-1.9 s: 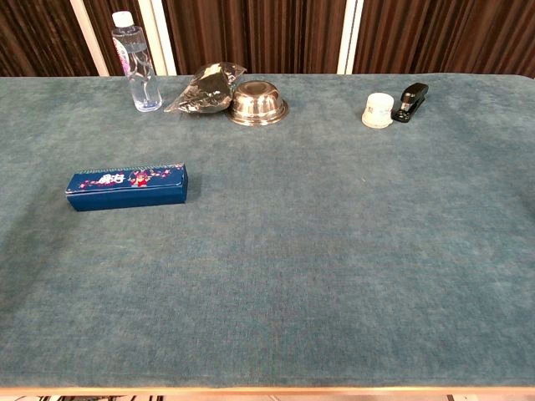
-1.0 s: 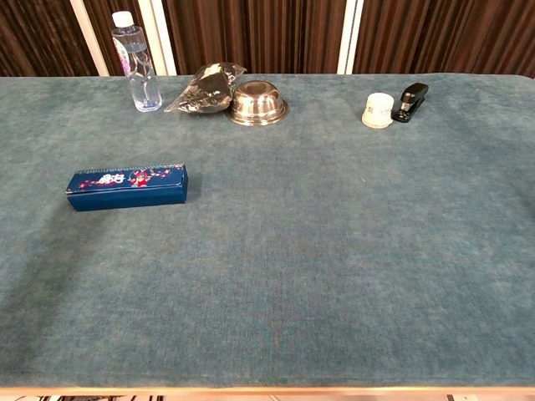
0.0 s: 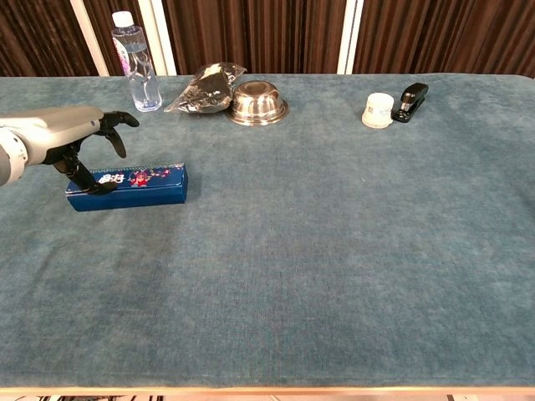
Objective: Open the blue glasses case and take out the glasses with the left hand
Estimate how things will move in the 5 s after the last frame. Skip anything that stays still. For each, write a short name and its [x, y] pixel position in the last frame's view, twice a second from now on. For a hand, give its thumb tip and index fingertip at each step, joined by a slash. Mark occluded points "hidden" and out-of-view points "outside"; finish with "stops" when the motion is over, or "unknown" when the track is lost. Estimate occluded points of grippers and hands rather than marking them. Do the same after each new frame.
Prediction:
left robot hand: [115, 185]/[138, 124] [118, 188]/[140, 130] [119, 191]/[140, 135] [119, 191]/[140, 137] [120, 191]/[141, 139] [122, 189]/[143, 141] [123, 188]/[143, 142] [121, 187]/[142, 142] [124, 186]/[147, 141] [123, 191]/[148, 147] [124, 191]/[150, 147]

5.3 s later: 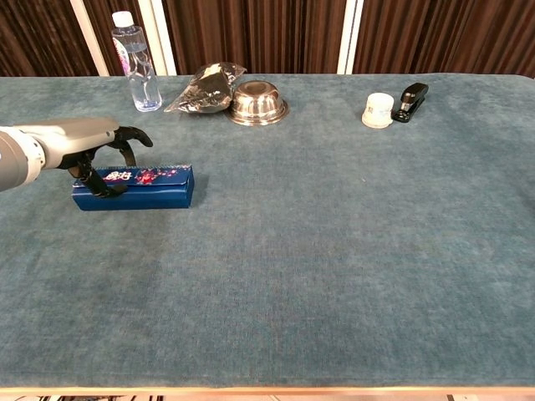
blue glasses case: [134, 187] [140, 184] [142, 179] [145, 175] [146, 176] [146, 177] [146, 177] [146, 178] [146, 178] [146, 178] [139, 187]
left robot hand: [126, 189]/[151, 145] [135, 180]/[158, 141] [134, 163]/[158, 130] [126, 162]/[147, 104] [99, 180]/[127, 110] [67, 211]/[107, 142] [73, 207]/[108, 150] [72, 205]/[108, 150] [64, 217]/[105, 166] [61, 230]/[101, 181] [57, 247]/[99, 198]

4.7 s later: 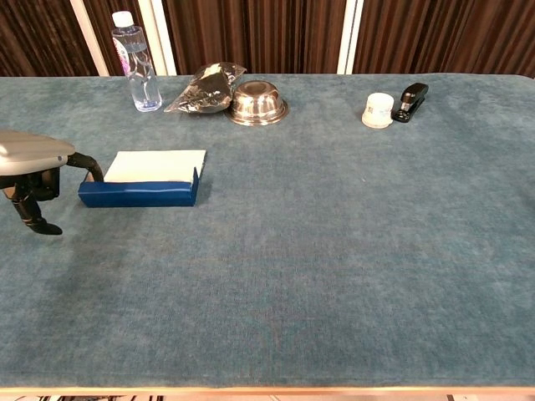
blue glasses case: [146, 179] [134, 192] [118, 210] [125, 225] [142, 233] [145, 235] [145, 235] [145, 235] [139, 237] [135, 238] [135, 240]
wire-frame glasses: hidden hidden [152, 206] [160, 207] [168, 208] [169, 208] [169, 208] [168, 208] [157, 209] [149, 209] [143, 212]
left robot hand: [61, 232]/[99, 183] [54, 256]/[98, 208] [77, 277]/[126, 232] [119, 285]/[168, 237] [149, 268]/[186, 233] [159, 231]/[197, 185] [159, 208]/[193, 164] [145, 210]/[174, 173] [120, 214]/[148, 180] [98, 217]/[125, 183] [81, 224]/[112, 188]

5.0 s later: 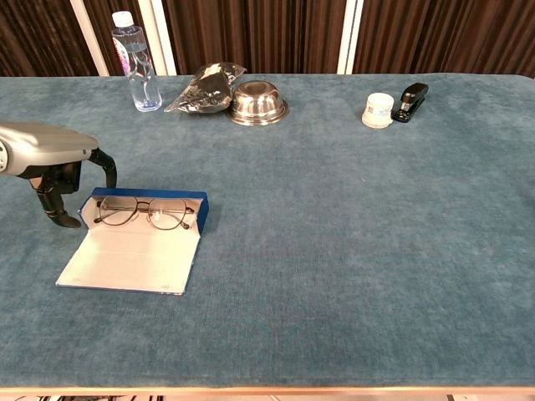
blue glasses case: [135, 241] [135, 241] [135, 241] [135, 241] [135, 241] [133, 239] [130, 232] [123, 214] [110, 194] [110, 185] [107, 187]
wire-frame glasses: [143, 212] [143, 212] [143, 212] [143, 212] [143, 212] [142, 211] [138, 202] [130, 184] [116, 167] [112, 160] [102, 201]
left robot hand: [80, 225]/[111, 189] [100, 205]/[122, 178] [131, 199]/[146, 179] [145, 199]/[155, 184] [145, 200]/[155, 188] [144, 199]/[153, 188] [142, 191]/[150, 180] [132, 172]/[140, 162] [117, 156]/[125, 144] [115, 145]/[122, 133] [111, 149]/[119, 137]

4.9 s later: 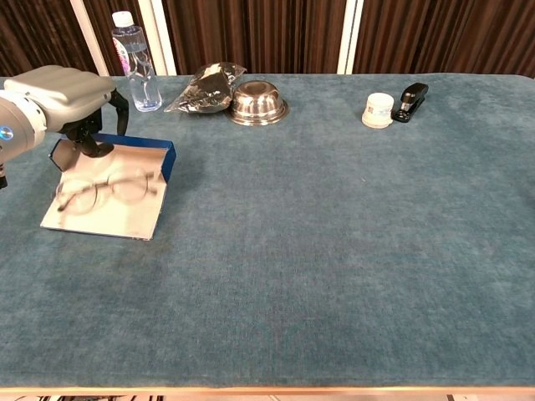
wire-frame glasses: [104, 190] [95, 229] [95, 227] stops
left robot hand: [113, 147]/[120, 135] [107, 155]/[114, 143] [101, 169]/[114, 127] [91, 169]/[100, 138] [76, 196]/[84, 173] [80, 216]/[86, 199] [88, 222]/[93, 209] [90, 222]/[94, 213] [92, 222]/[94, 215] [96, 220]/[96, 216] [96, 220]/[96, 216]

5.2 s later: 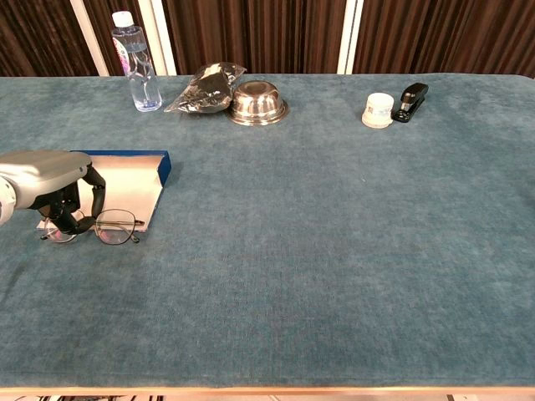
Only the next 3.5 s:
wire-frame glasses: [91, 226] [99, 213] [136, 191] [198, 199] [219, 214] [223, 212] stops
left robot hand: [94, 220]/[95, 216] [99, 208]/[100, 205] [131, 187]/[134, 183] [194, 195]/[196, 191] [217, 211]/[217, 206] [222, 220]/[223, 196] [146, 179]/[155, 147] outside

